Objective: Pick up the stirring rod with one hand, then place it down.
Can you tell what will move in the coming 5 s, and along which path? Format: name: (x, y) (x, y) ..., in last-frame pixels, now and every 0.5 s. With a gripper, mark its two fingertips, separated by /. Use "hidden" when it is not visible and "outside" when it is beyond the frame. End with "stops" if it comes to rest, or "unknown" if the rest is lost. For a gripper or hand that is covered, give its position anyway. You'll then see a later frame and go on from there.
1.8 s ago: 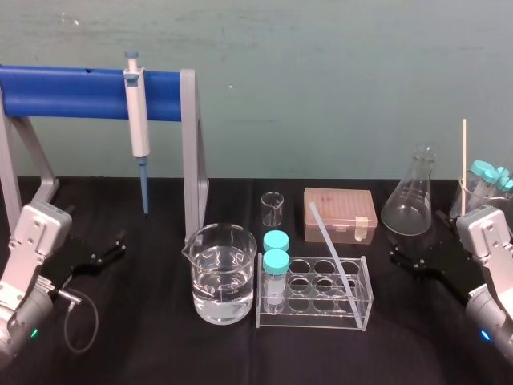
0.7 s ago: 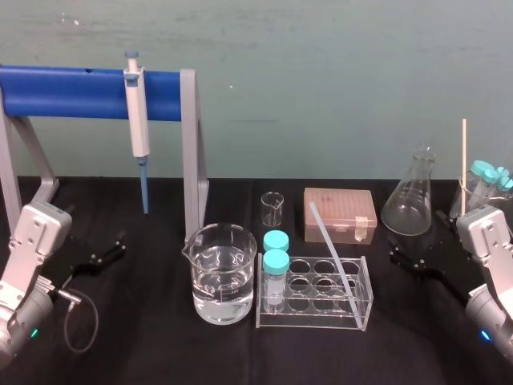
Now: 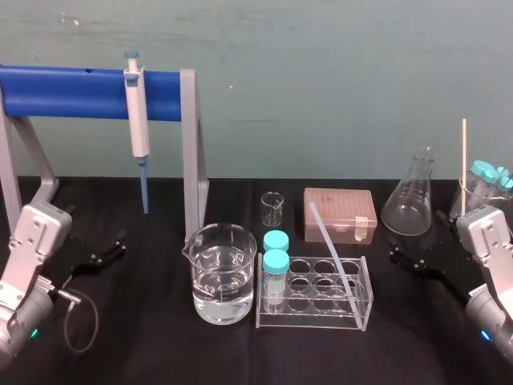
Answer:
robot's right gripper: (389, 240)/(433, 218) (389, 240)/(433, 218) (390, 240)/(434, 217) (387, 222)/(433, 197) (334, 231)/(373, 199) (305, 229)/(341, 198) (295, 232)/(328, 208) (298, 233)/(330, 210) (298, 232)/(329, 211) (306, 226)/(321, 216) (315, 223)/(318, 221)

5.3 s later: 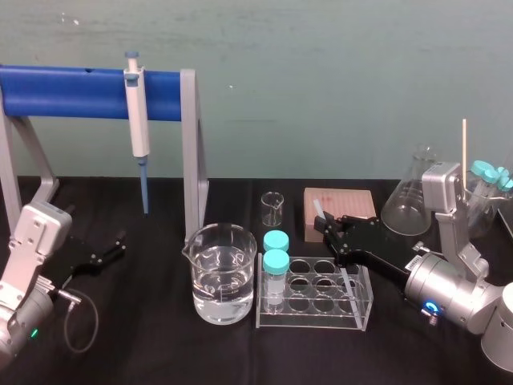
translucent white stirring rod: (339, 264) (341, 237) (345, 187) (357, 176) (359, 185) stops
robot's right gripper: (315, 223)/(318, 221) (319, 198)/(322, 196) (327, 147)/(331, 144) (347, 139)/(351, 136) (349, 147)/(353, 144) stops

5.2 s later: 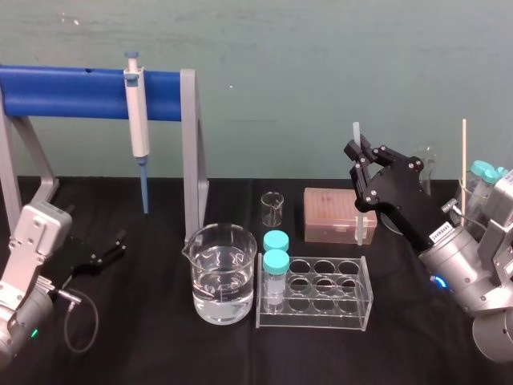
translucent white stirring rod: (358, 184) (358, 184) (358, 184) (358, 184) (353, 192) (349, 200) (345, 209) (347, 215) (350, 220) (348, 230) (344, 240)
robot's right gripper: (348, 145)/(352, 143) (348, 145)/(352, 143) (348, 145)/(352, 143) (348, 145)/(352, 143) (350, 144)/(354, 142) (337, 157)/(341, 154) (334, 167)/(337, 165) (336, 174)/(339, 172) (338, 179)/(341, 177) (337, 186)/(341, 183) (330, 198)/(334, 196)

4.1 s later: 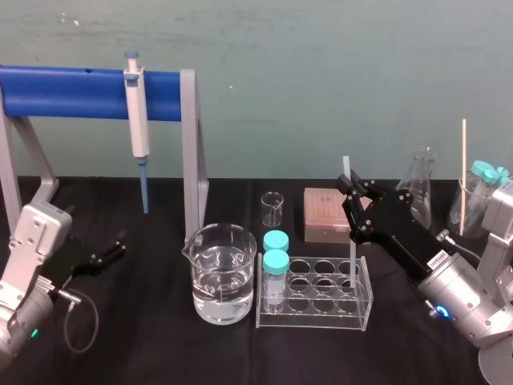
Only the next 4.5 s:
translucent white stirring rod: (350, 221) (347, 232) (344, 242) (342, 246) (339, 257) (337, 265) stops
robot's right gripper: (339, 180)/(342, 178) (336, 188)/(339, 186) (330, 200)/(333, 198) (328, 203)/(331, 202) (327, 203)/(332, 200) (316, 205)/(338, 193) (310, 210)/(345, 191) (324, 184)/(362, 165) (372, 185)/(413, 175) (384, 219)/(425, 214)

